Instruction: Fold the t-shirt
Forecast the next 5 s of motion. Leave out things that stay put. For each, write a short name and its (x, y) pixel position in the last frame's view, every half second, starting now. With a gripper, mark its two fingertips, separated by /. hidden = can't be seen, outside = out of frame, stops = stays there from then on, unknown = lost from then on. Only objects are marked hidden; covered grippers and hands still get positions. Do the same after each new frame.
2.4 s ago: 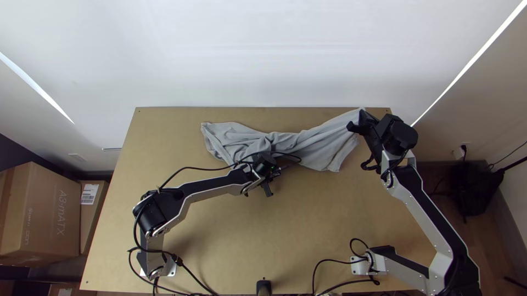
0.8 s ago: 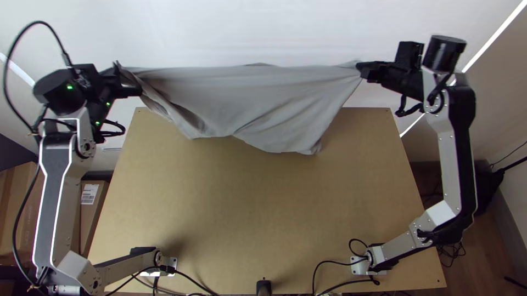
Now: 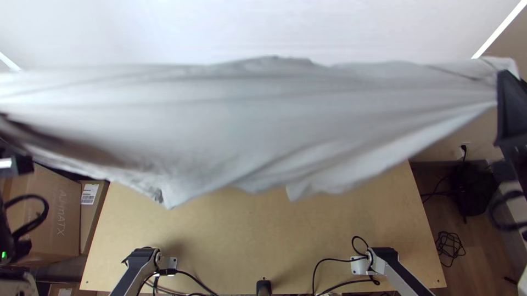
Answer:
grey t-shirt: (251, 124) (262, 197) (259, 218) (260, 204) (260, 189) (261, 175) stops
robot's left gripper: outside (90, 132)/(90, 132) (161, 164)/(161, 164) (181, 149)/(181, 149) (190, 125)/(190, 125) (175, 110)/(195, 109) (157, 100)/(179, 96) (139, 117)/(164, 112) (146, 154)/(170, 153) (145, 157)/(169, 156) (142, 157)/(167, 156)
robot's right gripper: (493, 64)/(523, 56) (405, 97)/(430, 94) (335, 142)/(354, 144) (324, 133)/(341, 138) (320, 116)/(336, 122) (320, 101)/(337, 107) (342, 95)/(360, 104) (359, 133)/(378, 144) (343, 189)/(362, 198) (328, 203)/(347, 210) (325, 199)/(343, 206)

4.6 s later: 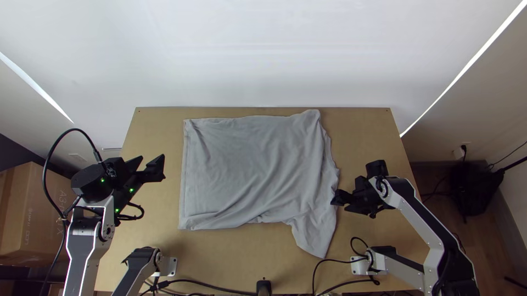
grey t-shirt: (261, 175) (261, 175) (261, 175) (261, 175) (261, 175) (263, 173) (265, 165) (265, 148) (263, 113) (260, 76) (259, 99)
robot's left gripper: (145, 157)/(169, 156) (143, 159)/(168, 159) (162, 203)/(182, 213) (169, 219)/(183, 236) (175, 221)/(187, 240) (179, 213)/(191, 233) (173, 195)/(190, 210) (174, 160)/(174, 160) (139, 94)/(165, 96) (73, 21)/(109, 17) outside
robot's right gripper: (327, 202)/(346, 209) (324, 198)/(342, 204) (324, 197)/(341, 203) (324, 197)/(341, 203) (324, 197)/(342, 203) (331, 189)/(349, 196) (339, 179)/(357, 187) (350, 143)/(370, 148) (362, 81)/(387, 85) outside outside

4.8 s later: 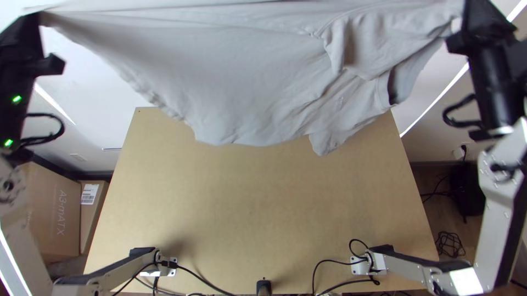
grey t-shirt: (255, 66) (263, 148) (260, 201) (262, 211) (263, 207) (266, 191) (269, 178) (271, 177) (271, 179) (272, 182) (274, 184)
robot's left gripper: (19, 9)/(54, 3) outside (112, 131)/(112, 131) (165, 152)/(165, 152) (178, 150)/(178, 150) (175, 133)/(191, 133) (186, 121)/(186, 121) (190, 125)/(190, 125) (193, 140)/(193, 140) (195, 148)/(195, 148) (188, 163)/(204, 161)
robot's right gripper: outside outside (379, 112)/(406, 112) (323, 147)/(345, 146) (321, 136)/(341, 139) (324, 117)/(343, 122) (322, 106)/(340, 111) (321, 103)/(339, 109) (326, 112)/(343, 119) (328, 123)/(346, 129) (326, 137)/(344, 143)

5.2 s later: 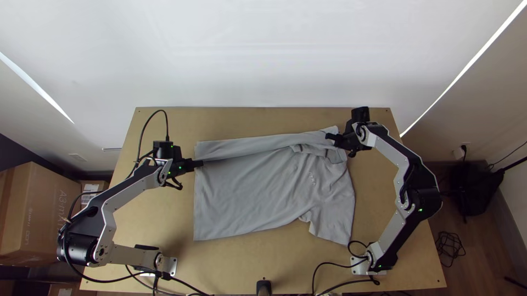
robot's left gripper: (197, 165)/(197, 165) (183, 162)/(201, 160) (174, 158)/(193, 156) (168, 157)/(188, 155) (167, 157)/(187, 155) (167, 158)/(187, 156) (183, 198)/(202, 207) (182, 229)/(198, 242) (187, 236)/(202, 250) (194, 229)/(210, 243) (185, 222)/(202, 233)
robot's right gripper: (325, 141)/(343, 146) (334, 134)/(353, 141) (352, 153)/(373, 160) (353, 185)/(372, 190) (345, 192)/(363, 198) (343, 192)/(360, 198) (341, 194)/(358, 199) (341, 194)/(358, 199) (341, 194)/(358, 199) (342, 194)/(359, 198) (350, 188)/(367, 194)

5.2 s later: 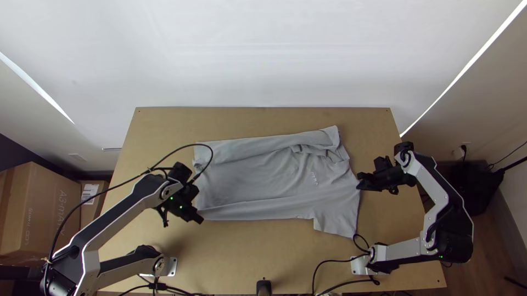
grey t-shirt: (278, 178) (278, 170) (275, 161) (271, 156) (270, 155) (270, 155) (270, 155) (271, 155) (272, 155) (232, 158) (232, 157)
robot's left gripper: (187, 215)/(204, 226) (188, 190)/(207, 198) (183, 169)/(202, 174) (185, 156)/(204, 160) (188, 151)/(206, 154) (189, 155)/(206, 156) (188, 165)/(203, 165) (198, 166)/(213, 165) (206, 165)/(221, 165) (161, 169)/(177, 164) (169, 156)/(186, 155)
robot's right gripper: (348, 185)/(366, 189) (345, 168)/(364, 169) (337, 145)/(355, 146) (330, 125)/(347, 128) (324, 124)/(340, 128) (336, 117)/(352, 123) (347, 102)/(355, 115) (351, 98)/(355, 115) (346, 100)/(351, 116) (344, 106)/(349, 122) (335, 118)/(342, 132)

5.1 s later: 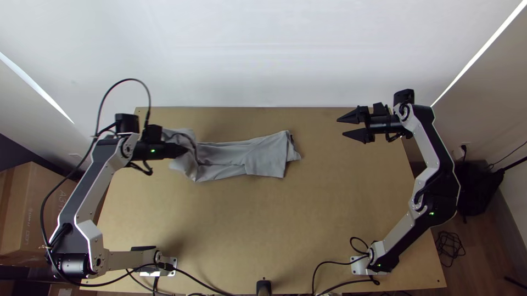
grey t-shirt: (232, 156) (250, 155) (255, 154) (260, 152) (263, 151) (263, 152) (264, 153) (264, 154) stops
robot's left gripper: (180, 152)/(197, 152) (224, 143)/(241, 146) (249, 141)/(266, 145) (274, 134)/(291, 141) (256, 123)/(275, 129) (208, 100)/(230, 104) (186, 107)/(208, 108) (184, 105)/(207, 106) (185, 111)/(206, 112) (172, 108)/(194, 107) (170, 107)/(192, 106)
robot's right gripper: (335, 119)/(342, 133) (332, 123)/(340, 136) (318, 133)/(329, 144) (313, 140)/(327, 148) (304, 141)/(318, 148) (290, 135)/(304, 139) (281, 141)/(296, 145) (286, 154)/(301, 158) (290, 139)/(306, 142) (276, 130)/(294, 131) (275, 135)/(294, 134)

